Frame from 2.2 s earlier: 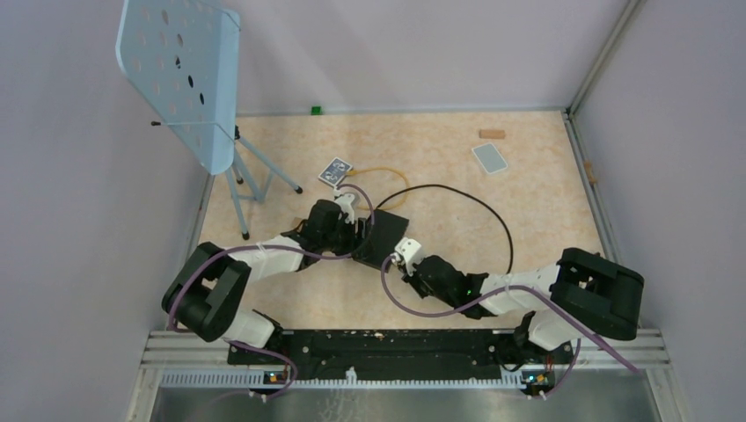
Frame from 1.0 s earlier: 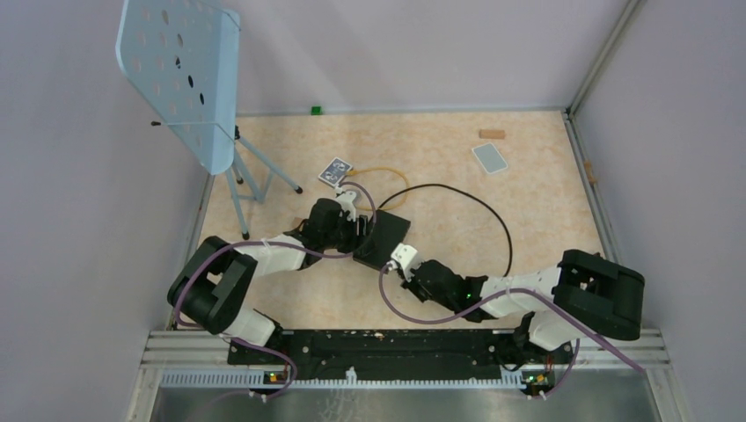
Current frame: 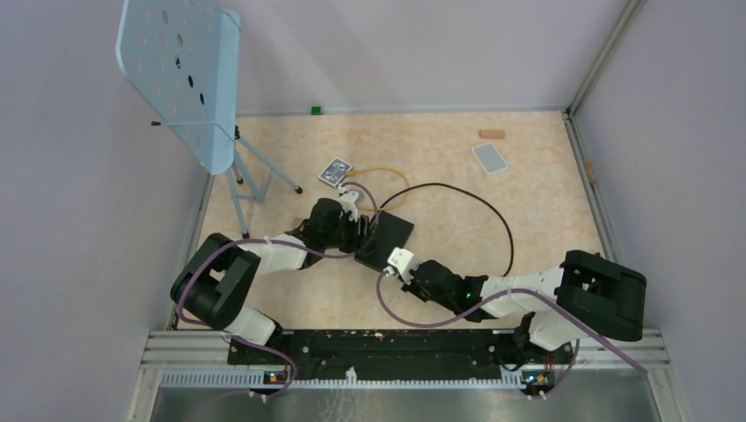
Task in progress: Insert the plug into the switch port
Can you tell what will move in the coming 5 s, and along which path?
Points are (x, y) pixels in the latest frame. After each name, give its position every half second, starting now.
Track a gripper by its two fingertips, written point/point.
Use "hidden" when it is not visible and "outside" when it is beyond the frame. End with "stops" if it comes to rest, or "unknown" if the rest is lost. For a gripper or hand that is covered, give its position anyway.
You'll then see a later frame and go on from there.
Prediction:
robot's left gripper: (366, 243)/(378, 246) (366, 243)/(378, 246) (366, 243)/(378, 246) (367, 244)/(379, 247) (367, 245)/(379, 248) (367, 246)/(379, 249) (369, 244)/(381, 246) (375, 251)/(386, 254) (372, 251)/(383, 254) (353, 267)/(378, 272) (335, 252)/(364, 256)

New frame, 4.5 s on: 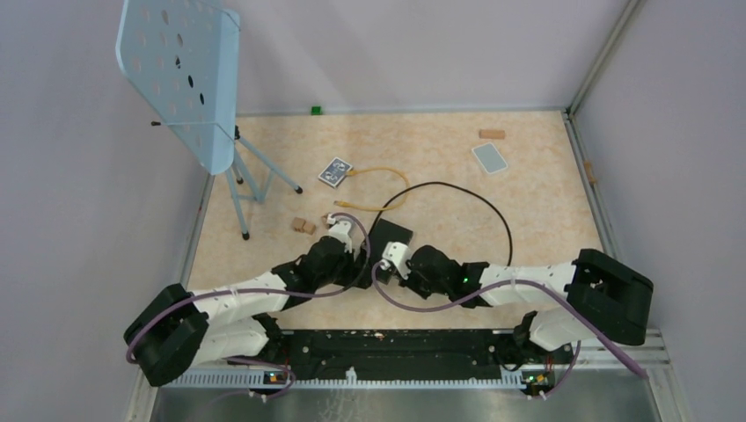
small grey and white switch: (490, 159) (490, 159) (490, 159) (490, 159) (490, 159) (490, 158) (492, 157) (494, 154) (489, 163) (468, 192) (438, 227)
robot's left gripper: (351, 268)/(376, 273) (333, 251)/(363, 254) (322, 243)/(353, 248) stops
robot's right gripper: (406, 281)/(407, 279) (409, 275)/(415, 268) (453, 219)/(465, 220) (458, 181)/(486, 187) (472, 171)/(501, 170) (476, 171)/(503, 166) (479, 165)/(505, 159) (478, 164)/(502, 159) (477, 167)/(499, 167) (451, 189)/(475, 192) (429, 223)/(452, 231)

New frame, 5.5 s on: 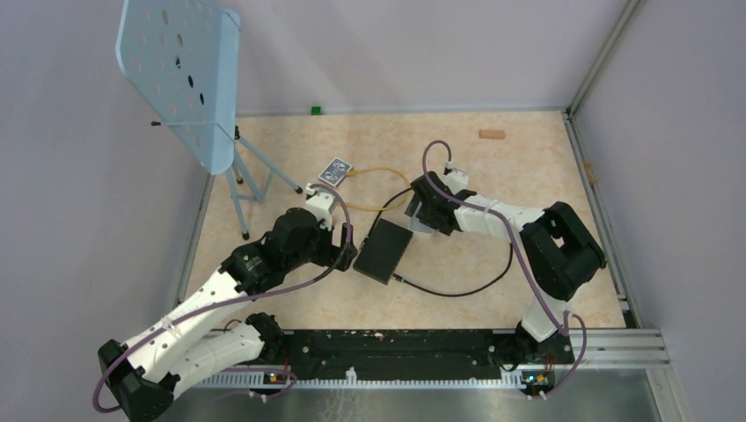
black ethernet cable with plugs: (450, 237) (450, 237) (450, 237) (450, 237) (450, 237) (450, 237) (451, 237) (457, 231) (465, 217) (465, 210) (461, 220)
short yellow ethernet cable: (378, 190) (378, 190) (378, 190) (378, 190) (378, 190) (378, 190) (378, 188) (386, 177) (397, 162) stops
robot's left gripper: (324, 240)/(355, 251) (324, 240)/(355, 251) (324, 240)/(355, 251) (324, 240)/(355, 251) (324, 240)/(355, 251) (325, 241)/(356, 252) (324, 242)/(355, 252) (323, 242)/(354, 252) (317, 224)/(349, 233) (315, 200)/(344, 220) (345, 180)/(366, 224)
robot's right gripper: (413, 213)/(437, 225) (407, 215)/(432, 226) (400, 208)/(425, 216) (422, 186)/(447, 178) (434, 192)/(447, 176) (423, 192)/(431, 175) (413, 189)/(416, 183) (432, 182)/(432, 181) (455, 142)/(455, 141) (482, 140)/(482, 140) (467, 173)/(468, 172)

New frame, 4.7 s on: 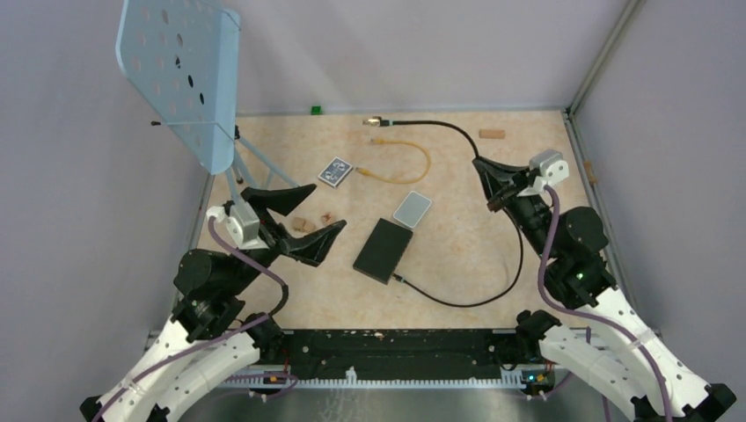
black ethernet cable with plugs: (464, 211) (458, 228) (455, 233) (455, 234) (456, 235) (452, 239) (449, 260) (447, 272) (445, 274) (445, 270) (447, 264)
robot's left gripper: (318, 186)/(345, 219) (353, 177)/(371, 221) (358, 182)/(370, 225) (359, 189)/(367, 218) (361, 196)/(361, 196) (358, 202)/(358, 202) (359, 249)/(359, 249) (357, 274)/(357, 274) (355, 283)/(355, 283) (358, 256)/(352, 301) (343, 224)/(353, 277)
robot's right gripper: (475, 157)/(476, 157) (466, 184)/(467, 184) (464, 184)/(464, 183) (461, 186)/(462, 185) (460, 186)/(461, 186) (439, 207)/(451, 187) (395, 253)/(392, 230) (370, 273)/(366, 251) (365, 283)/(360, 265) (359, 277)/(359, 275) (368, 240)/(368, 239)

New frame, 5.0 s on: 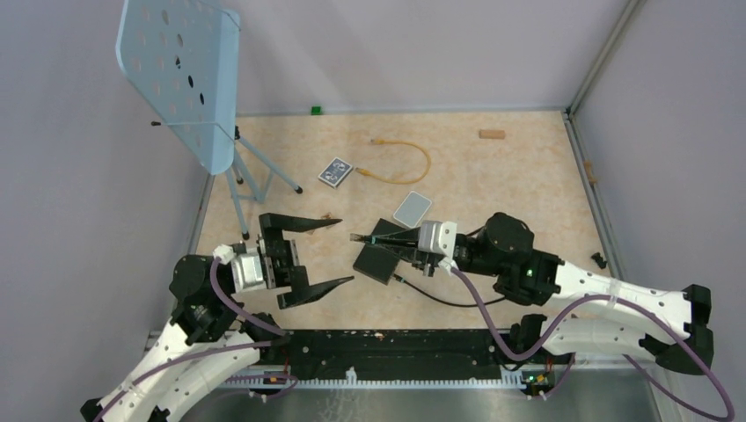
black ethernet cable with plugs: (448, 263) (456, 258) (455, 259) (456, 258) (458, 256) (478, 269) (484, 277) (486, 278) (486, 279) (490, 279) (491, 284)
robot's left gripper: (342, 221)/(353, 273) (355, 222)/(362, 262) (362, 245)/(362, 245) (363, 252)/(363, 253) (351, 207)/(366, 252) (351, 201)/(376, 227) (363, 201)/(386, 221) (371, 177)/(394, 194) (369, 173)/(392, 182) (376, 182)/(398, 196) (374, 181)/(397, 190)
robot's right gripper: (368, 239)/(368, 238) (363, 240)/(363, 239) (361, 245)/(361, 243) (359, 254)/(359, 248) (366, 234)/(367, 232) (429, 183)/(431, 182) (439, 201)/(440, 201) (443, 205)/(444, 204) (440, 207)/(441, 206) (451, 204)/(452, 204) (456, 221)/(457, 221)

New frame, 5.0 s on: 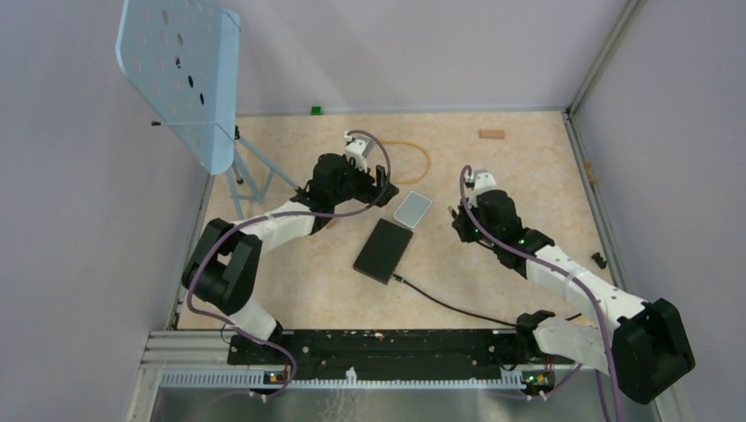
black ethernet cable with plugs: (491, 284) (486, 288) (495, 286) (489, 280) (483, 279) (481, 278) (481, 277) (481, 273) stops
robot's left gripper: (376, 181)/(397, 189) (390, 204)/(407, 207) (392, 206)/(407, 210) (401, 201)/(403, 236) (407, 212)/(407, 245) (413, 219)/(412, 237) (413, 231)/(413, 231) (411, 232)/(411, 232) (408, 235)/(408, 235) (407, 237)/(407, 237) (405, 203)/(410, 238)
robot's right gripper: (455, 223)/(456, 223) (441, 244)/(442, 244) (433, 237)/(434, 237) (424, 222)/(425, 221) (412, 237)/(413, 236) (412, 235)/(413, 233) (412, 235)/(413, 234) (413, 240)/(415, 230) (416, 246)/(418, 235) (414, 241)/(415, 235) (421, 221)/(422, 220)

